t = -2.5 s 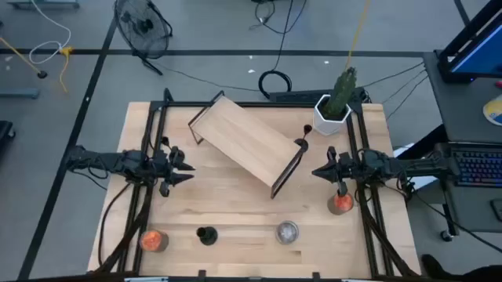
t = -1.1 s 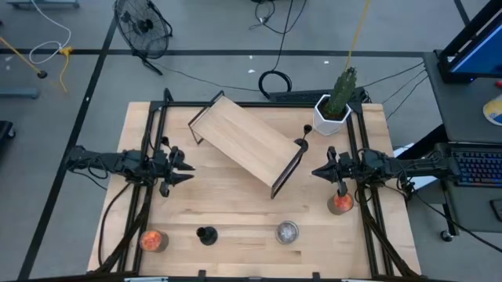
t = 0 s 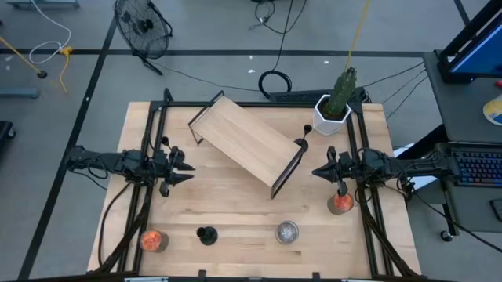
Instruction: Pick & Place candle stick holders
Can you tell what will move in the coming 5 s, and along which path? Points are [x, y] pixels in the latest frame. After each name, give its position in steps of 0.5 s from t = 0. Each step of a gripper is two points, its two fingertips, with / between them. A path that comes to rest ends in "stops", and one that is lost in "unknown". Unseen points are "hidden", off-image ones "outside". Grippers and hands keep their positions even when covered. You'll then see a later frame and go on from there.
robot's right gripper: [311, 175]/[311, 175] [317, 157]/[317, 157] [325, 138]/[325, 138] [319, 140]/[320, 138] [316, 133]/[324, 124] [313, 132]/[323, 123] [309, 131]/[319, 122] [308, 124]/[317, 114] [308, 126]/[317, 117] [309, 126]/[319, 119] [306, 130]/[316, 123]

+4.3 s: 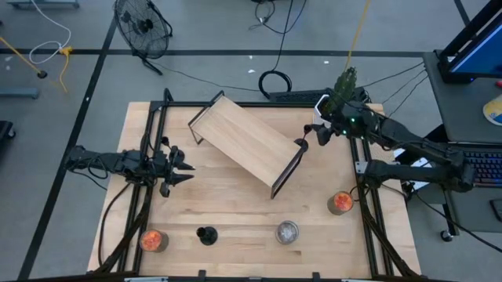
robot's right gripper: [310, 124]/[320, 117] [306, 128]/[316, 121] [307, 128]/[318, 122] [308, 127]/[318, 122] [307, 130]/[317, 126] [305, 128]/[312, 124] [306, 127]/[312, 124] [307, 127]/[314, 125] [304, 128]/[310, 126] stops

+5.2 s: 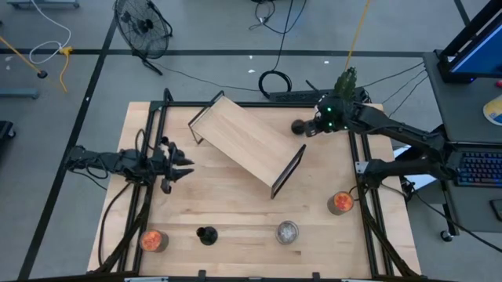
black candlestick holder: [302, 126] [298, 114] [289, 118] [280, 122] [271, 126] [263, 140] [260, 159] [259, 173] [254, 181] [250, 188] [249, 194]
robot's left gripper: [195, 163]/[194, 170] [193, 152]/[194, 159] [187, 146]/[187, 152] [184, 142]/[183, 148] [183, 134]/[183, 139] [210, 133]/[212, 140] [235, 137]/[238, 144] [258, 152]/[260, 160] [258, 166]/[259, 174] [261, 170]/[263, 183] [263, 171]/[267, 184]
robot's right gripper: [309, 123]/[310, 123] [310, 112]/[310, 112] [308, 106]/[308, 106] [301, 112]/[301, 112] [292, 120]/[292, 120] [287, 132]/[287, 132] [282, 148]/[282, 148] [282, 162]/[282, 162] [273, 170]/[273, 170] [267, 171]/[267, 171] [266, 176]/[266, 176]

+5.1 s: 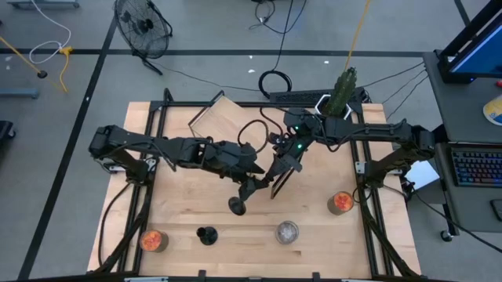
black candlestick holder: [249, 195] [250, 197] [249, 195] [250, 196] [251, 197] [253, 198] [253, 199] [254, 200] [252, 188] [242, 148] [226, 104]
robot's left gripper: [265, 172]/[269, 185] [271, 175]/[275, 187] [271, 181]/[273, 185] [272, 181]/[273, 185] [272, 181]/[273, 185] [272, 179]/[273, 183] [271, 181]/[272, 185] [270, 181]/[272, 185] [267, 171]/[268, 175] [246, 125]/[249, 129] [228, 85]/[233, 88]
robot's right gripper: [267, 178]/[267, 178] [267, 180]/[267, 180] [268, 180]/[268, 180] [267, 180]/[267, 180] [268, 181]/[267, 179] [269, 178]/[269, 176] [272, 178]/[271, 176] [276, 169]/[275, 167] [286, 156]/[285, 154] stops

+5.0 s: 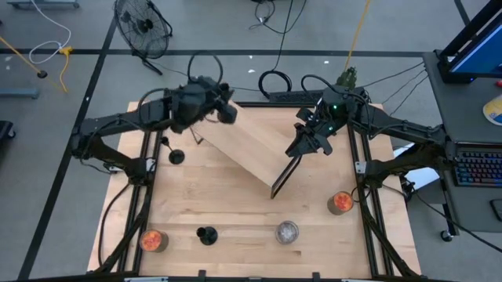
robot's left gripper: [228, 85]/[233, 88] [222, 70]/[227, 73] [232, 75]/[236, 78] [233, 78]/[238, 81] [227, 81]/[231, 83] [225, 83]/[232, 87] [221, 79]/[228, 83] [218, 69]/[225, 73] [218, 69]/[224, 73] [207, 71]/[214, 75] [188, 108]/[194, 111]

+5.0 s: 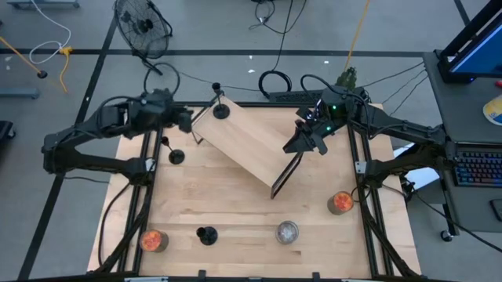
black candlestick holder: [173, 151] [173, 151] [173, 151] [173, 151] [173, 151] [173, 151] [173, 151] [173, 151] [172, 148] [171, 138] [170, 132]
robot's left gripper: [188, 108]/[194, 111] [175, 135]/[181, 137] [160, 141]/[168, 142] [161, 137]/[169, 138] [159, 140]/[167, 141] [157, 140]/[163, 140] [153, 144]/[161, 145] [163, 141]/[164, 141] [165, 142]/[165, 142] [159, 132]/[160, 132] [160, 122]/[160, 122]
robot's right gripper: [284, 151]/[283, 149] [290, 149]/[288, 146] [294, 140]/[293, 137] [294, 140]/[293, 138] [298, 140]/[296, 137] stops

